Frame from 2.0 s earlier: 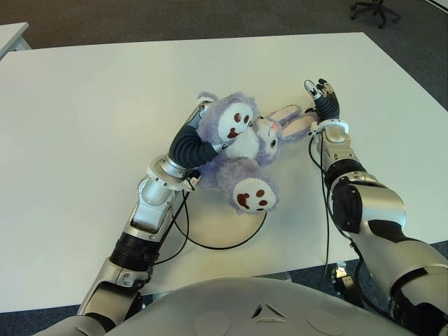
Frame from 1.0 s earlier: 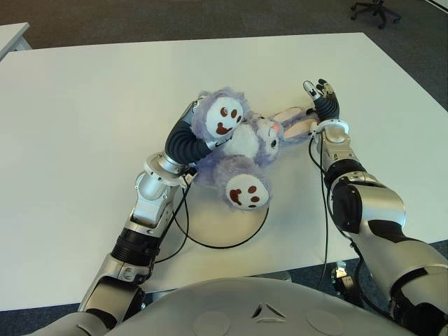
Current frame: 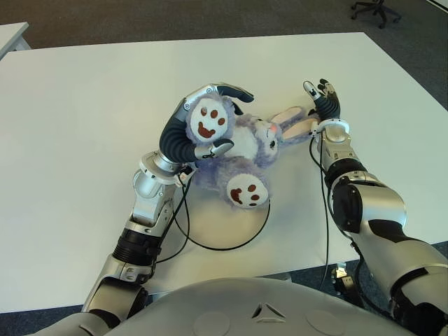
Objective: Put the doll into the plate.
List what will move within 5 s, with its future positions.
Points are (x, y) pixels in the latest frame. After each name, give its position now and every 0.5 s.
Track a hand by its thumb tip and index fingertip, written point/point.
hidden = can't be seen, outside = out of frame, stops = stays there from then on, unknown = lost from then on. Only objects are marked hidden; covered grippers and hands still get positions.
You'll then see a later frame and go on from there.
purple plush rabbit doll: (237, 148) (237, 147) (236, 147) (235, 146) (233, 151) (235, 153) (236, 156) stops
left robot hand: (233, 144)/(253, 98) (230, 141)/(247, 92) (230, 142)/(244, 93) (228, 144)/(241, 89) (199, 156)/(188, 79) (190, 140)/(162, 53) (187, 124)/(157, 53) (185, 114)/(154, 43) (176, 106)/(146, 33) (135, 93)/(119, 21) (91, 79)/(105, 18)

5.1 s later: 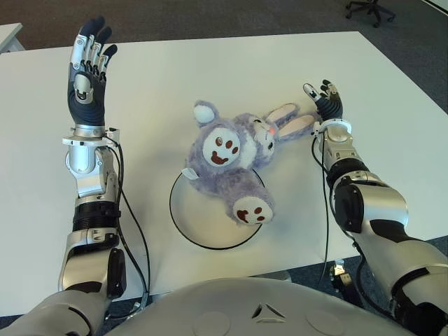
left robot hand: (82, 76)/(103, 18) (89, 67)/(105, 13) (107, 62)/(116, 20) (123, 61)/(128, 29) (131, 62)/(130, 35) (137, 64)/(133, 40) (139, 66)/(134, 46) (141, 70)/(135, 53) (145, 77)/(138, 65) (145, 79)/(138, 70) (143, 79)/(136, 73)

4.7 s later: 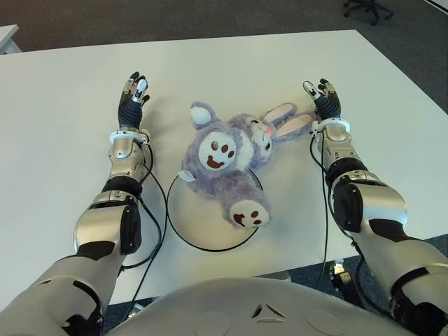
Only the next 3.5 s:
left robot hand: (144, 79)/(138, 71) (141, 79)/(135, 74) (141, 79)/(134, 74) (141, 80)/(132, 75) (141, 80)/(133, 77) stops

